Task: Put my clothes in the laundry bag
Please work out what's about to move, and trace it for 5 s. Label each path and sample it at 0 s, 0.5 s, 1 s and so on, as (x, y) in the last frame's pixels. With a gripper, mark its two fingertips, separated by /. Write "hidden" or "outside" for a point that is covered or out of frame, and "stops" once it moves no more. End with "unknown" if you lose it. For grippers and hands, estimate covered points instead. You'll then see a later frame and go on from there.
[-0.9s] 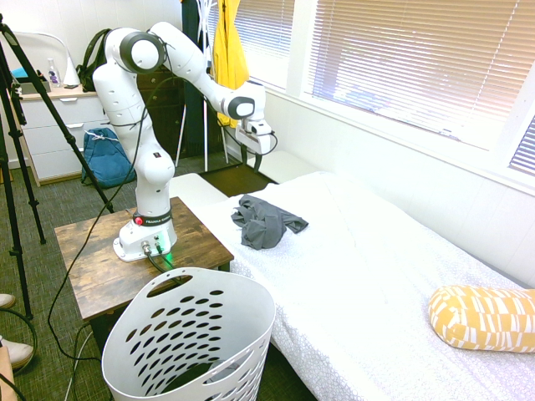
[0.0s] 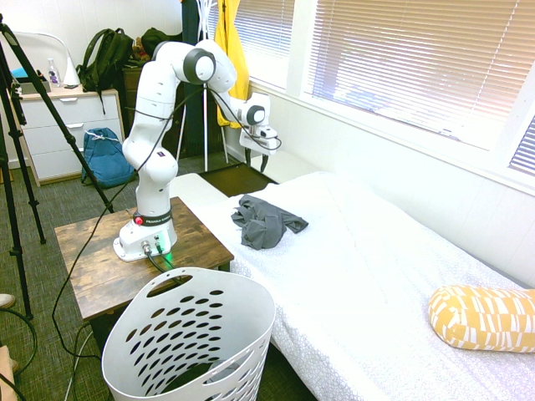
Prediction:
gray long-sleeved shirt: (265, 221) (265, 221) (265, 221) (265, 222) (265, 223) (266, 219) (268, 209) (268, 199) (257, 183) (240, 174) (196, 202)
gripper: (263, 172)/(252, 167) (257, 201)/(244, 197) (263, 209)/(250, 208) (267, 214)/(254, 214) (266, 216)/(256, 217) (264, 214)/(259, 215) (263, 208)/(262, 208) (274, 175)/(273, 175) (276, 132)/(275, 133) (252, 126)/(251, 126) (204, 156)/(203, 156)

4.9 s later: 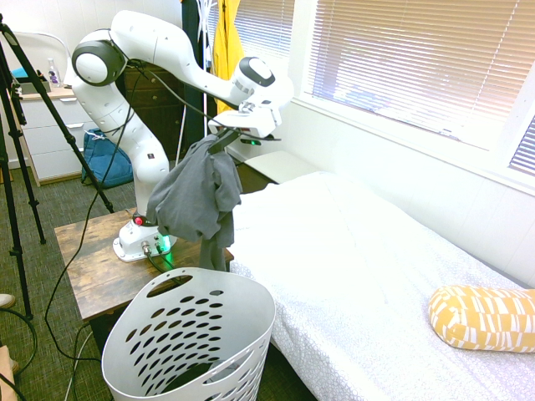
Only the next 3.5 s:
gray long-sleeved shirt: (196, 198) (196, 227) (210, 264) (215, 287) (227, 320) (226, 357) (222, 374) (222, 374)
gripper: (208, 151)/(207, 151) (204, 192)/(203, 192) (224, 225)/(223, 225) (234, 258)/(233, 258) (247, 269)/(238, 270) (258, 274)/(244, 276) (288, 241)/(273, 242) (292, 167)/(281, 162)

